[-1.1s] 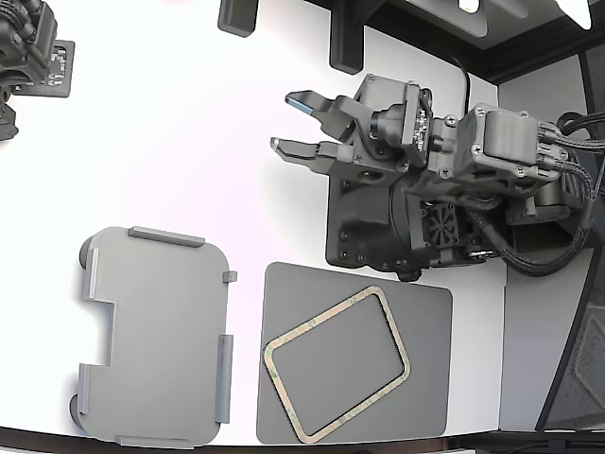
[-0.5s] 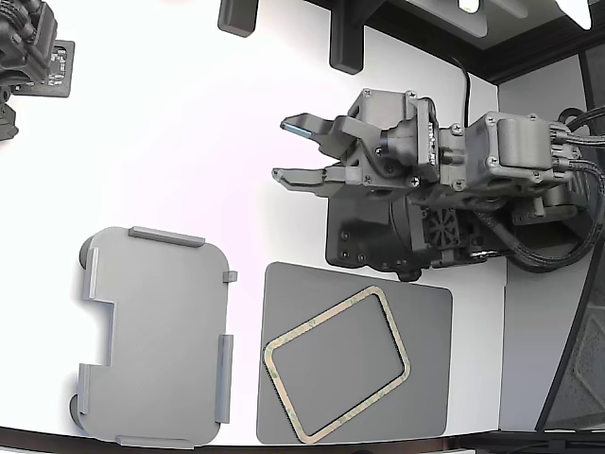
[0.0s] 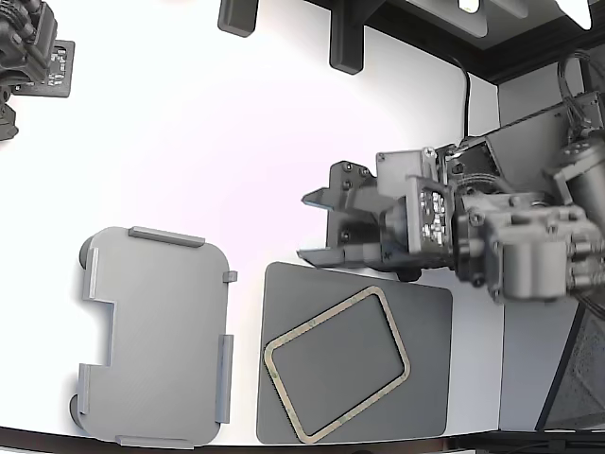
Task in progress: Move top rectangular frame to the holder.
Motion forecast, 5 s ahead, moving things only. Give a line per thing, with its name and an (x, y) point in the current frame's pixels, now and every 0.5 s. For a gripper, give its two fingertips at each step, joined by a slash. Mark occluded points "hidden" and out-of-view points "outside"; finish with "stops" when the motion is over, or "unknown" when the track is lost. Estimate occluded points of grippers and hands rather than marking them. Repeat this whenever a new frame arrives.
tan rectangular frame: (339, 363) (339, 363) (339, 363) (339, 363) (339, 363) (339, 363) (339, 363) (348, 368) (356, 385) (292, 391) (191, 348)
right gripper: (302, 200)/(297, 253) (314, 267)/(305, 282) (326, 335)/(313, 311) (312, 353)/(300, 322) (301, 355)/(290, 324) (304, 350)/(293, 320) (301, 348)/(290, 326) (303, 341)/(299, 334) (319, 336)/(316, 334) (296, 312)/(295, 321) (236, 299)/(234, 305)

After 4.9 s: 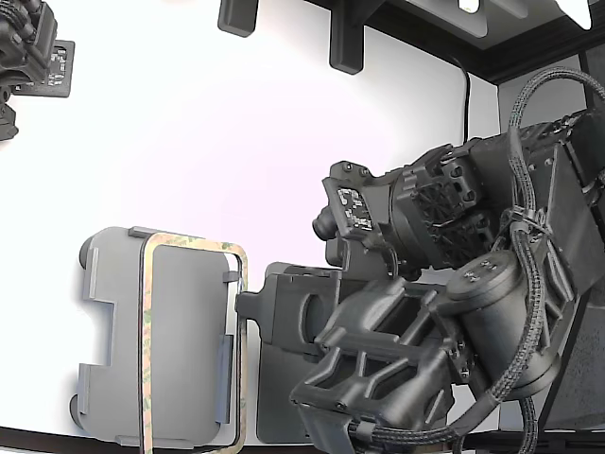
tan rectangular frame: (194, 348) (180, 345) (165, 343) (160, 340) stops
right gripper: (238, 299)/(236, 305) (225, 298)/(223, 305) (212, 297)/(210, 305) (207, 295)/(205, 304) (208, 294)/(206, 303) (210, 292)/(207, 304) (212, 289)/(209, 305) (214, 287)/(210, 306) (242, 226)/(235, 252) (270, 166)/(260, 198) (291, 113)/(280, 152)

